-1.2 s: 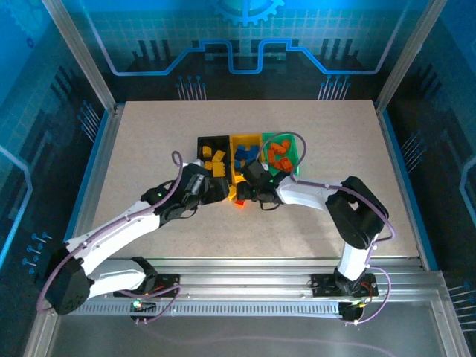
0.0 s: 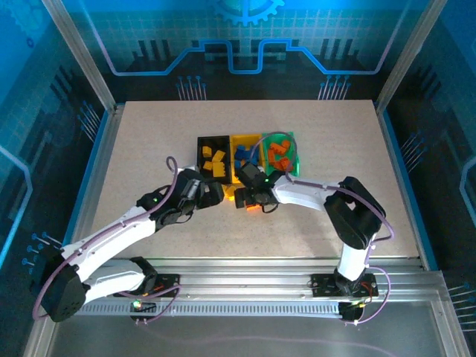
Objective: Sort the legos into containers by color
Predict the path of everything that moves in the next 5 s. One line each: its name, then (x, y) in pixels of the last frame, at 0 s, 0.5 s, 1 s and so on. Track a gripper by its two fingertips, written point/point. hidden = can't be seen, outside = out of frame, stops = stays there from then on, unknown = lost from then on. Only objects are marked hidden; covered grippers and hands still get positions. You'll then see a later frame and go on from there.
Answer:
orange lego brick: (253, 206) (252, 208) hidden hidden hidden hidden hidden hidden (279, 156) stops
yellow lego brick: (222, 190) (222, 190) (222, 190) (222, 190) (222, 190) hidden hidden hidden hidden (219, 151) (219, 151)
robot's left gripper: (193, 197)/(218, 190) (190, 199)/(215, 192) (191, 200)/(215, 193) (192, 202)/(217, 195) (208, 199)/(226, 195) (212, 187)/(227, 185) (217, 188)/(225, 187) (208, 167)/(215, 166) (205, 150)/(226, 145) (220, 187)/(245, 189) (221, 195)/(239, 199)
robot's right gripper: (242, 200)/(267, 196) (247, 205)/(263, 201) (266, 165)/(282, 165) (265, 149)/(289, 152) (263, 164)/(287, 166) (266, 168)/(289, 171) (267, 170)/(290, 172) (269, 174)/(292, 177) (272, 172)/(295, 176) (275, 175)/(299, 179) (276, 174)/(299, 178)

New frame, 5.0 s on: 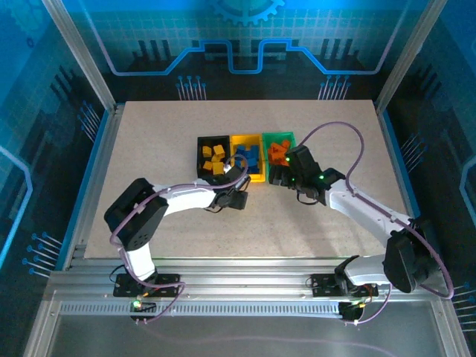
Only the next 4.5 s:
robot's left gripper: (221, 195)/(239, 199) (230, 192)/(238, 195) (208, 162)/(217, 161) (199, 157)/(224, 151) (162, 165)/(189, 160) (143, 173)/(169, 168) (150, 169)/(175, 167) stops
robot's right gripper: (276, 174)/(299, 178) (278, 172)/(301, 177) (278, 172)/(302, 177) (282, 169)/(308, 175) (293, 176)/(319, 181) (300, 172)/(328, 178) (323, 165)/(351, 170) (317, 170)/(342, 170) (311, 168)/(336, 166) (311, 168)/(336, 166)

